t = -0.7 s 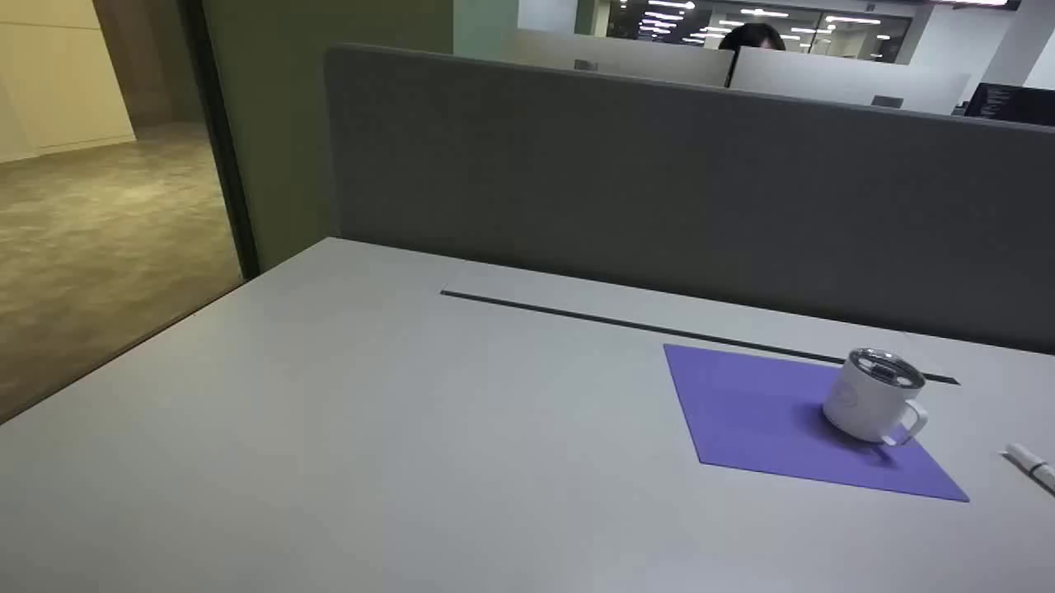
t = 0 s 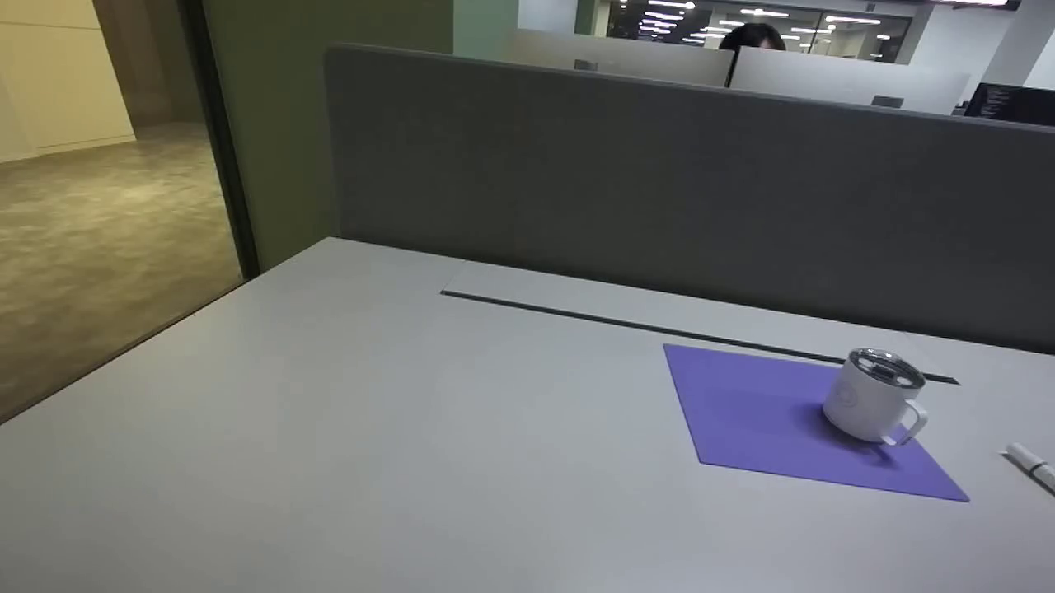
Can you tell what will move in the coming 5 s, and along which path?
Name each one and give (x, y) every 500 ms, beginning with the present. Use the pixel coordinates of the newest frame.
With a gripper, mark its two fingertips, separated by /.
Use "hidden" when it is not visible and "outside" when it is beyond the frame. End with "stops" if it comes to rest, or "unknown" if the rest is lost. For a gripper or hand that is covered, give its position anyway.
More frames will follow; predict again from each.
black robot gripper: outside outside outside outside outside (983, 237)/(992, 241) (952, 274)/(962, 278) (920, 326)/(929, 330) (906, 352)/(916, 356) (894, 365)/(904, 370) (885, 375)/(894, 378)

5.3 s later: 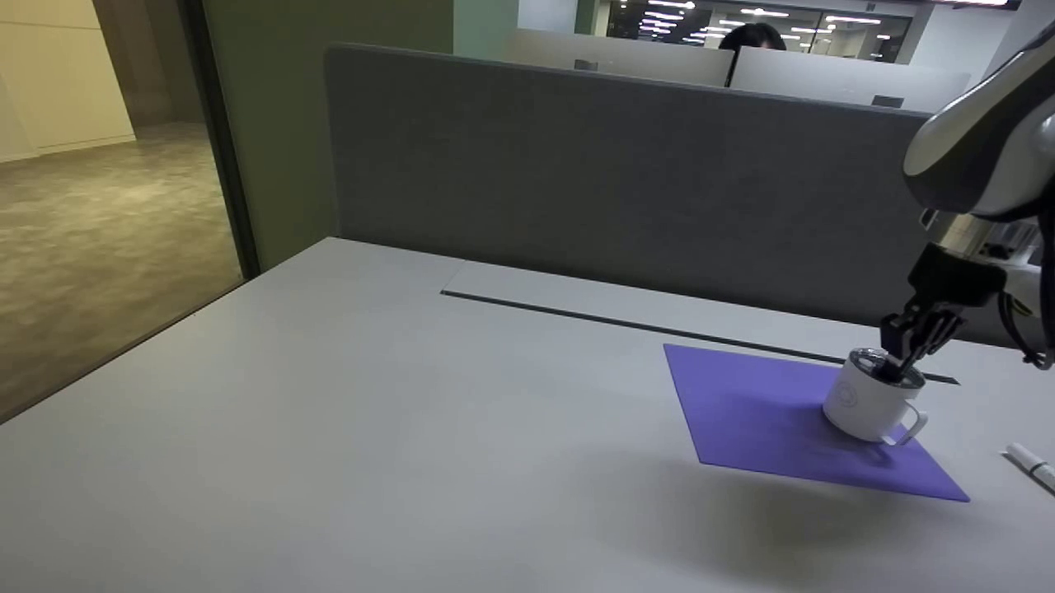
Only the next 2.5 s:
black robot gripper: (882, 376)/(892, 379) (882, 374)/(890, 377) (879, 375)/(887, 379) (944, 310)/(962, 313) (989, 270)/(1027, 273) (996, 260)/(1047, 264)

